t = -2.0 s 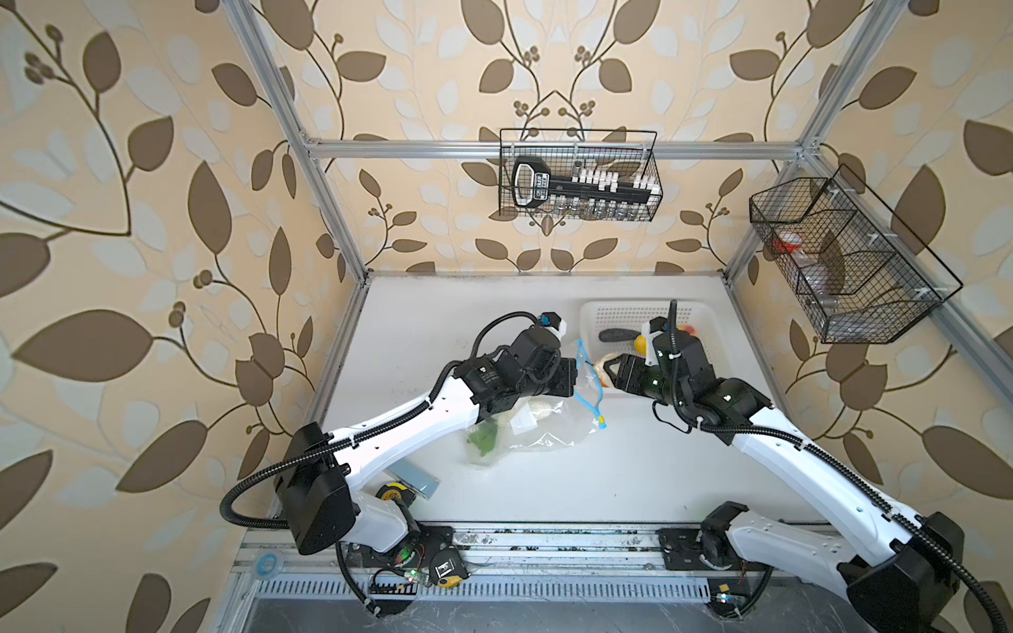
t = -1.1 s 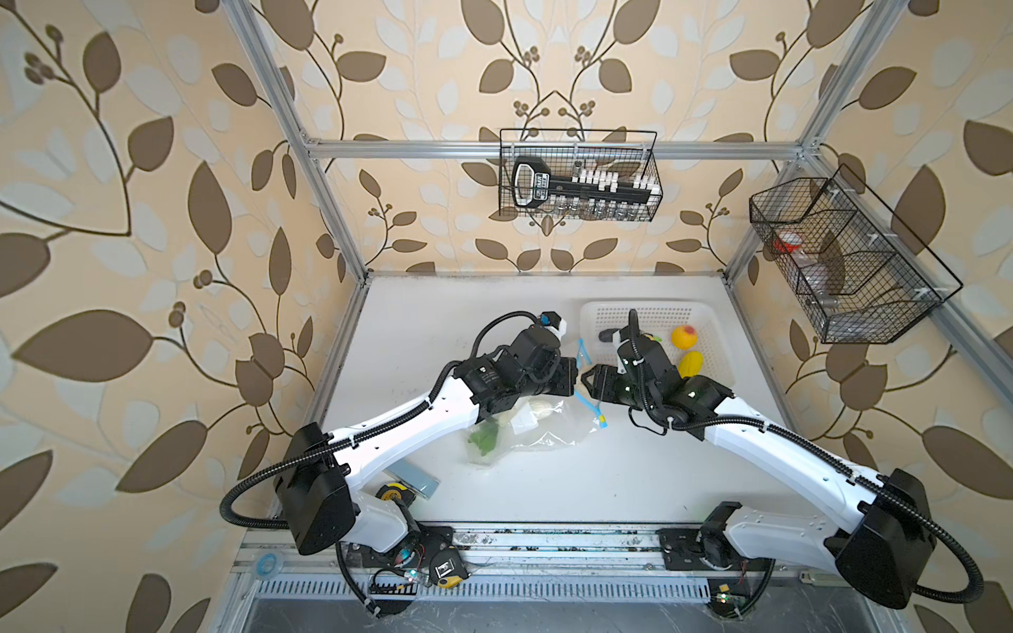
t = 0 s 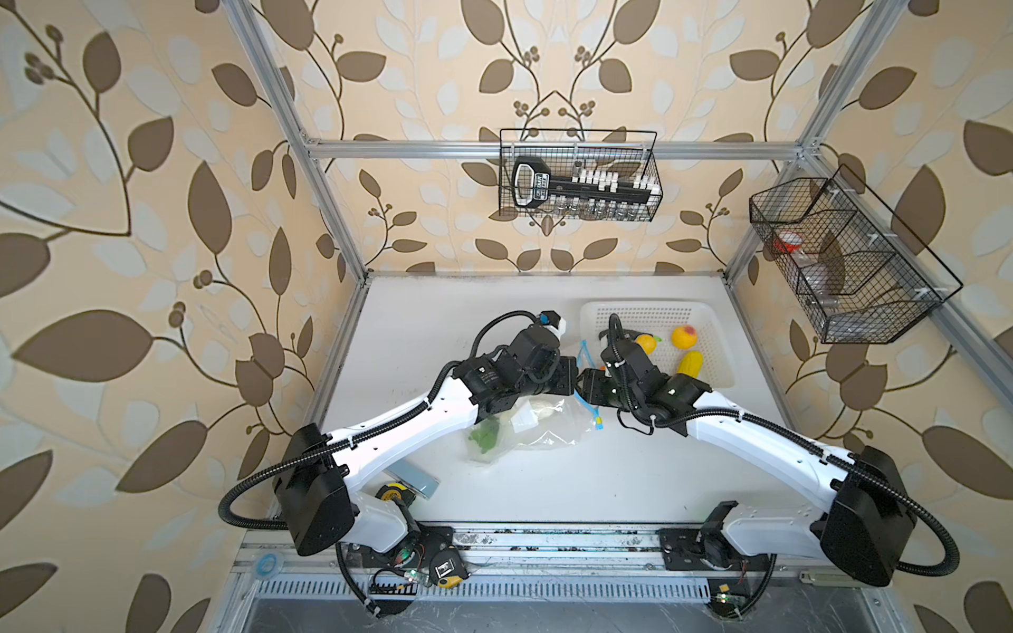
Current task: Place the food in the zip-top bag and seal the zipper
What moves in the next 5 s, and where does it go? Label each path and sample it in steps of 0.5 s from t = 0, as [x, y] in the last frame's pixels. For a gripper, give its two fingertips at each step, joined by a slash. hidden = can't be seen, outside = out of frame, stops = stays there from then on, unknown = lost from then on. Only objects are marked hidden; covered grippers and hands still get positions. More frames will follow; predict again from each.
beige potato: [581, 385] [579, 386] [557, 405] [552, 408] stops
robot's right gripper: [576, 383]/[598, 387] [575, 384]/[600, 388] [573, 383]/[603, 387] [576, 382]/[605, 385] [611, 363]/[637, 369] [613, 353]/[640, 357] [600, 366]/[626, 368] [597, 379]/[622, 379] [599, 378]/[621, 378] [603, 371]/[624, 372] [610, 362]/[630, 364]

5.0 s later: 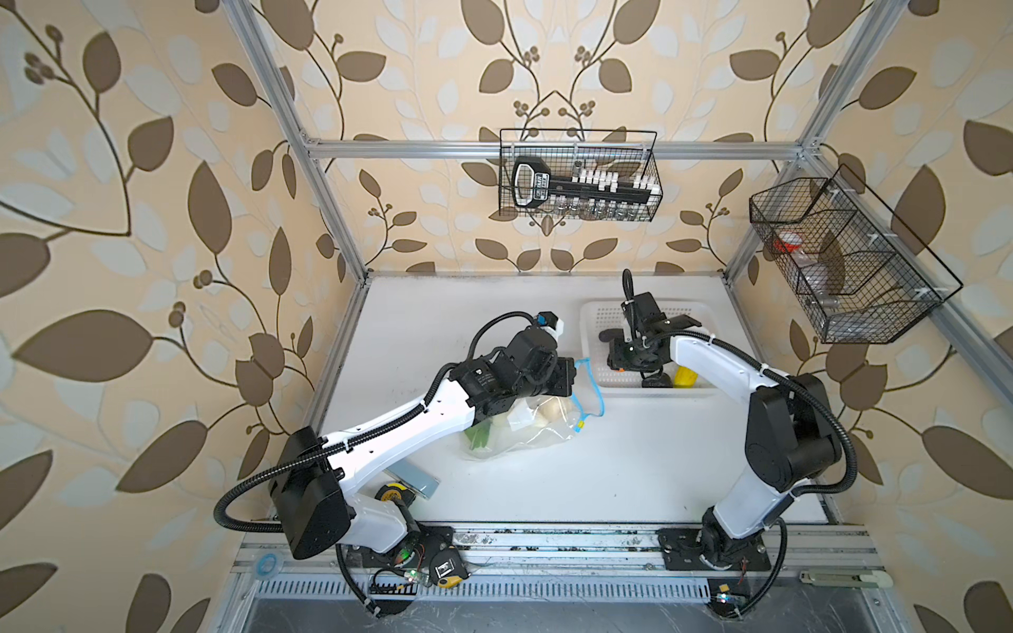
orange fruit: [619, 362] [619, 366] [598, 381] [587, 389] stops
robot's right gripper: [610, 362]/[630, 364] [618, 364]/[638, 366] [592, 387]/[612, 386] [580, 395]/[601, 394] [580, 396]/[601, 395] [581, 395]/[603, 394] [580, 395]/[604, 394] [579, 395]/[606, 394] [581, 389]/[607, 388] [613, 386]/[630, 390] [603, 398]/[613, 402]

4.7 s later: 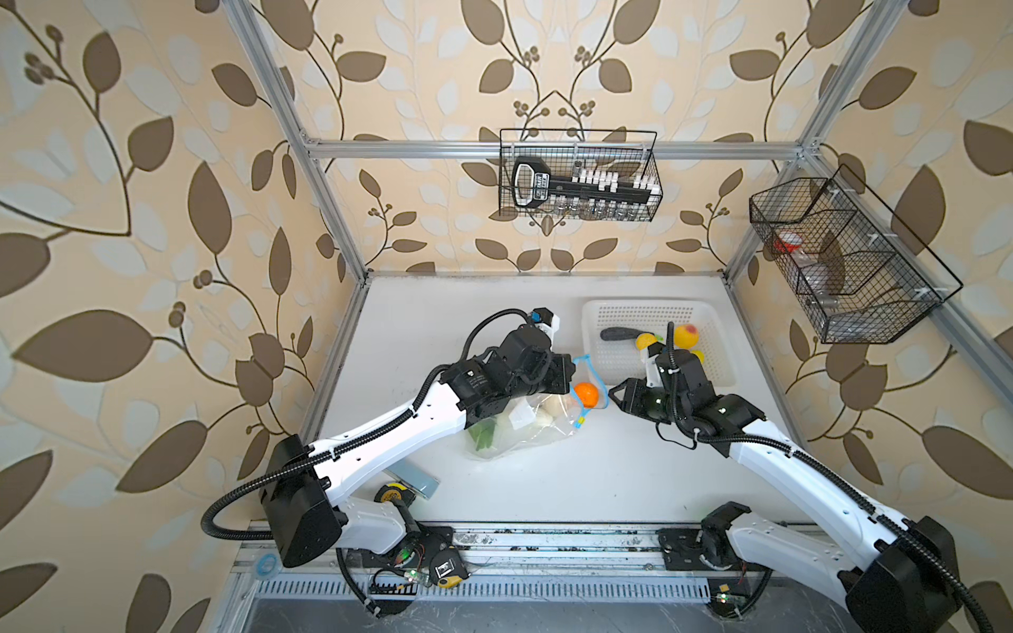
clear zip-top bag with blue zipper: [535, 407] [534, 406] [532, 405] [530, 403] [528, 398] [526, 392] [522, 387] [513, 381] [503, 388] [506, 397] [513, 402]
beige potato: [548, 408] [548, 407] [548, 407] [544, 407] [537, 409] [529, 411] [520, 411] [510, 411] [495, 415] [491, 418] hidden
orange fruit: [586, 394] [583, 395] [578, 396] [569, 397] [555, 397] [540, 397] [525, 398] [510, 399] [495, 404] [500, 408] [503, 410]
white radish with green leaves: [508, 424] [508, 424] [508, 425] [508, 425] [508, 424] [508, 423] [504, 423] [494, 423] [480, 426] [483, 432] [488, 435]
robot's left gripper: [573, 368]/[574, 368] [570, 366]/[571, 366] [569, 367]/[570, 367] [561, 362]/[563, 362] [550, 358]/[551, 358] [541, 353]/[543, 353] [527, 345]/[529, 345] [509, 335]/[510, 335] [508, 341]/[509, 341] [524, 349]/[525, 349] [536, 358]/[537, 358]
robot's right gripper: [609, 393]/[624, 399] [600, 400]/[606, 403] [597, 399]/[598, 399] [592, 386]/[593, 386] [589, 378]/[590, 378] [580, 366]/[580, 366] [569, 361]/[570, 361] [564, 363]/[564, 363] [561, 373]/[562, 374] [564, 381]/[565, 381] [574, 380]/[575, 380]

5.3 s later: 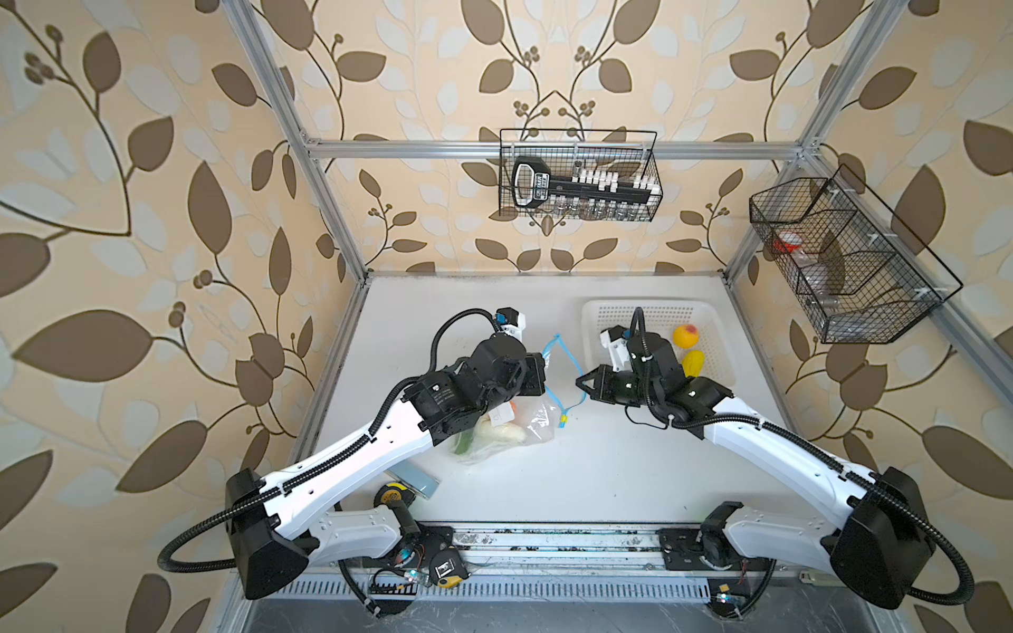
yellow lemon: hidden hidden [646, 343] [646, 343] [646, 343] [647, 343] [647, 343] [650, 347] [654, 352] [632, 370] [606, 381]
robot's left gripper: [542, 363]/[544, 363] [550, 369]/[551, 369] [550, 374]/[551, 374] [562, 376]/[563, 376] [574, 369]/[575, 369] stops
robot's right gripper: [577, 382]/[578, 383] [583, 386]/[593, 389] [601, 369]/[615, 372] [633, 355]/[650, 360] [644, 340]/[662, 346] [638, 336]/[658, 343] [639, 336]/[656, 343] [641, 334]/[656, 340] [650, 349]/[665, 356] [629, 371]/[643, 375] [601, 382]/[614, 384]

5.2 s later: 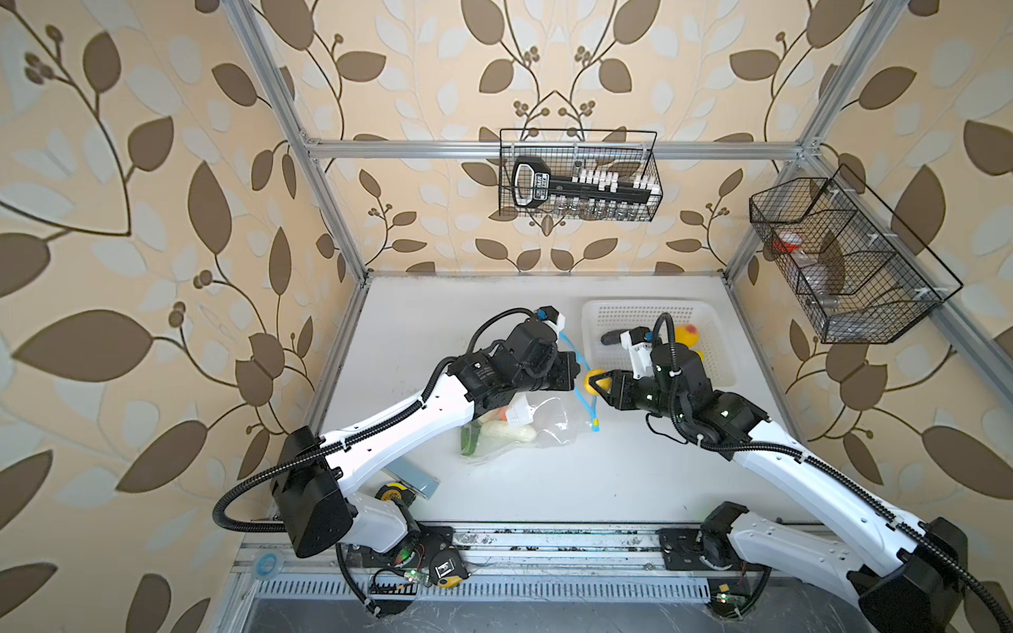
yellow lemon: [597, 381] [588, 384] [590, 393] [590, 396] [580, 399] [552, 404] [532, 407] stops
robot's right gripper: [592, 381]/[604, 381] [581, 385]/[594, 385] [583, 392]/[596, 392] [584, 397]/[598, 397] [582, 397]/[601, 397] [582, 396]/[603, 397] [583, 396]/[604, 396] [609, 362]/[630, 366] [643, 357]/[666, 363] [658, 360]/[681, 368] [651, 369]/[674, 376]

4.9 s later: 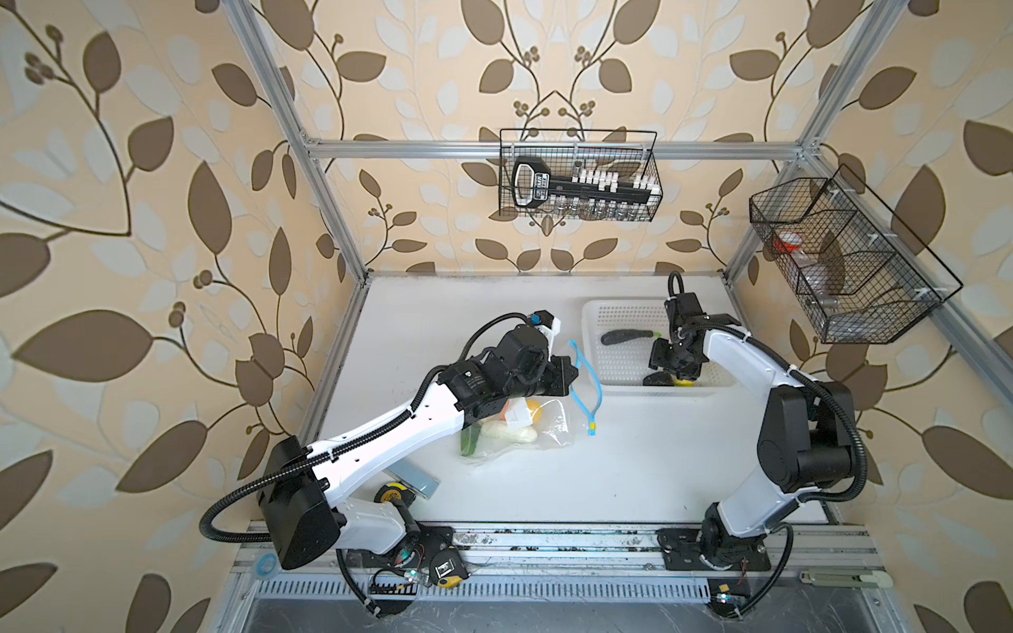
dark avocado: [657, 380] [651, 380] [642, 378] [638, 376] [636, 375] [638, 362] [627, 362] [602, 375] [589, 385] [582, 389] [576, 396]
robot's left gripper: [576, 373]/[577, 373] [576, 373]/[577, 373] [576, 373]/[577, 373] [576, 373]/[577, 373] [576, 373]/[577, 373] [575, 373]/[576, 373] [573, 374]/[574, 374] [570, 372]/[571, 372] [568, 370]/[569, 370] [562, 368]/[564, 368] [553, 362]/[555, 362]
robot's right gripper: [653, 366]/[676, 374] [639, 374]/[665, 380] [630, 377]/[657, 383] [626, 376]/[649, 382] [626, 370]/[647, 377] [630, 352]/[650, 360] [619, 350]/[640, 355] [593, 364]/[613, 364] [580, 377]/[600, 375] [572, 383]/[592, 380] [566, 392]/[585, 388]

